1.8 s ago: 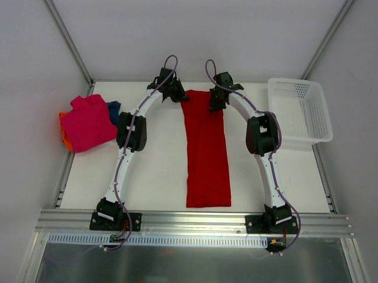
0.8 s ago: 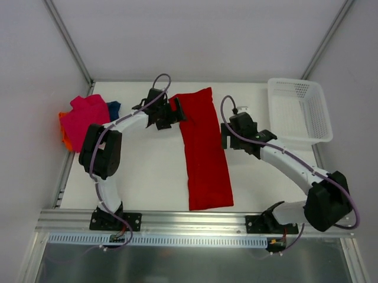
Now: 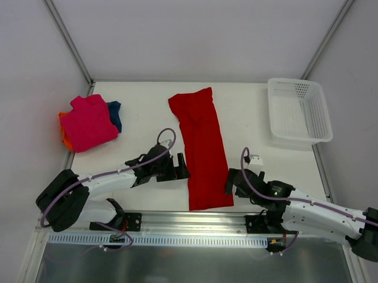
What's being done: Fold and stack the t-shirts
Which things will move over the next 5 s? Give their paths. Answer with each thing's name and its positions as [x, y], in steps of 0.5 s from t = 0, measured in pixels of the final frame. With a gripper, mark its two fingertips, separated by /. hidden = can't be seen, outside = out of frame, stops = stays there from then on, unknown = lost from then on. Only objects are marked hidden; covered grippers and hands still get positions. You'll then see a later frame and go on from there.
robot's left gripper: [173, 177]/[190, 175] [174, 195]/[189, 194] [178, 201]/[191, 199] [188, 201]/[202, 198] [177, 161]/[196, 162] [167, 173]/[186, 175] [168, 191]/[180, 190] [182, 203]/[192, 200] [187, 208]/[199, 204] [194, 207]/[206, 202] [194, 207]/[207, 201]
robot's right gripper: [226, 185]/[245, 187] [225, 200]/[246, 201] [221, 199]/[241, 200] [225, 197]/[244, 199] [227, 170]/[250, 174] [246, 183]/[268, 186] [225, 193]/[242, 196] [216, 198]/[231, 202] [217, 202]/[233, 206] [219, 201]/[234, 206] [220, 198]/[233, 203]

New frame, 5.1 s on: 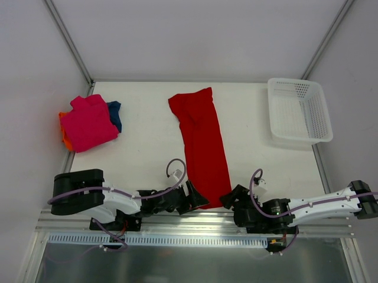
robot's left gripper: [196, 207]/[207, 202] [199, 207]/[204, 205] [192, 209]/[206, 204] [189, 211]/[204, 205] [178, 210]/[194, 203] [178, 209]/[196, 203] [184, 209]/[200, 202] [191, 209]/[202, 203] [193, 209]/[195, 209] [188, 204]/[190, 203] [170, 186]/[172, 186]
robot's right gripper: [221, 198]/[233, 203] [225, 201]/[229, 202] [226, 202]/[226, 203] [226, 203]/[226, 203] [226, 204]/[226, 204] [225, 204]/[226, 204] [225, 204]/[225, 205] [225, 205]/[225, 205] [225, 204]/[225, 205] [226, 202]/[226, 202] [237, 183]/[237, 183]

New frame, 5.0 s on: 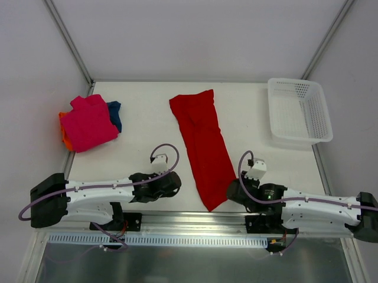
red t-shirt: [205, 149] [203, 146] [204, 146] [204, 147] [205, 149] [205, 149] [205, 149] [204, 147] [202, 139] [201, 134] [201, 131]
robot's left gripper: [171, 187]/[173, 187] [178, 181]/[184, 181] [186, 200]/[199, 201] [198, 203]/[208, 202] [205, 206]/[213, 205] [205, 206]/[211, 205] [207, 206]/[212, 205] [206, 202]/[207, 202] [194, 182]/[195, 182] [197, 164]/[197, 163] [190, 150]/[191, 150]
robot's right gripper: [237, 184]/[237, 184] [227, 176]/[227, 176] [228, 178]/[228, 178] [229, 181]/[230, 181] [231, 182]/[231, 182] [231, 183]/[231, 183] [230, 183]/[231, 183] [231, 184]/[231, 184] [225, 178]/[225, 178] [219, 165]/[219, 165] [220, 149]/[221, 149]

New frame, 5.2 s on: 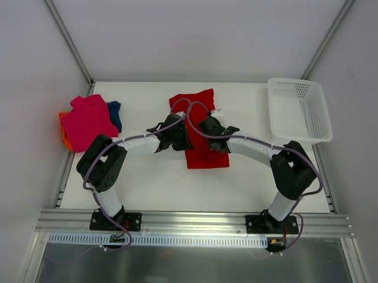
red t-shirt: [201, 130] [200, 127] [199, 124] [199, 124] [199, 124] [199, 124] [199, 124] [199, 125] [199, 133] [196, 139] [193, 143]
robot's left gripper: [192, 147]/[192, 147] [188, 142]/[189, 142] [187, 131]/[187, 131] [183, 127]/[193, 125] [190, 121]/[191, 121] [202, 149]/[202, 149] [200, 156]/[200, 155] [199, 157]/[199, 157] [197, 168]/[197, 168] [186, 174]/[186, 174] [176, 163]/[184, 162]
robot's right gripper: [218, 143]/[218, 143] [217, 133]/[217, 133] [217, 128]/[217, 128] [214, 120]/[225, 118] [221, 117]/[221, 117] [213, 131]/[213, 131] [206, 136]/[206, 136] [200, 131]/[200, 131] [199, 99]/[199, 99] [218, 117]/[218, 117] [221, 137]/[231, 136]

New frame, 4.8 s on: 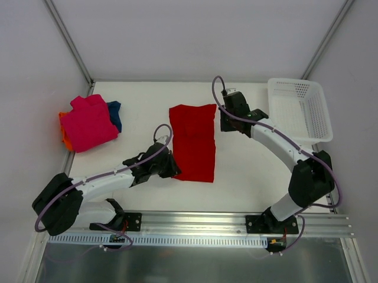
red t-shirt: [193, 143] [193, 143] [193, 143] [193, 143] [193, 143] [193, 143] [193, 145] [192, 149] [189, 148] [190, 140] [190, 135]
robot's left gripper: [181, 171]/[181, 171] [167, 171]/[183, 171] [161, 181]/[176, 181] [163, 172]/[178, 170] [168, 171]/[181, 170] [172, 173]/[179, 172] [175, 175]/[175, 175] [175, 181]/[175, 181] [173, 177]/[174, 177] [176, 158]/[177, 158] [176, 134]/[176, 134]
robot's right gripper: [223, 126]/[223, 126] [221, 164]/[232, 164] [221, 182]/[230, 184] [213, 179]/[222, 182] [205, 176]/[213, 179] [199, 176]/[207, 179] [207, 181]/[207, 181] [208, 187]/[208, 187] [205, 179]/[205, 179] [207, 156]/[207, 156] [208, 131]/[208, 131]

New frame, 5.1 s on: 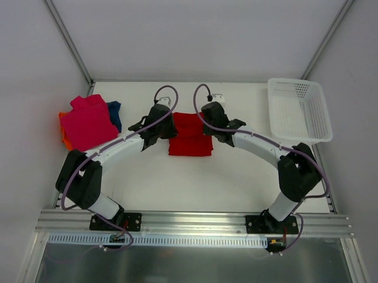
red t-shirt: [190, 134] [189, 127] [190, 113] [189, 103] [187, 102] [187, 102] [188, 104] [189, 118] [190, 141] [190, 147] [190, 147]
robot's left gripper: [176, 131]/[176, 131] [173, 123]/[174, 123] [175, 106]/[176, 106] [168, 89]/[176, 86] [164, 92]/[175, 88] [190, 97]/[190, 97] [188, 116]/[189, 115] [186, 131]/[186, 131] [184, 160]/[184, 159] [162, 139]/[182, 136] [156, 153]/[173, 149]
robot's right gripper: [207, 127]/[207, 127] [205, 118]/[205, 118] [206, 98]/[206, 98] [197, 82]/[207, 84] [199, 91]/[212, 93] [193, 92]/[193, 92] [195, 115]/[195, 115] [196, 131]/[196, 131] [199, 159]/[199, 159] [194, 149]/[212, 146] [206, 159]/[223, 160]

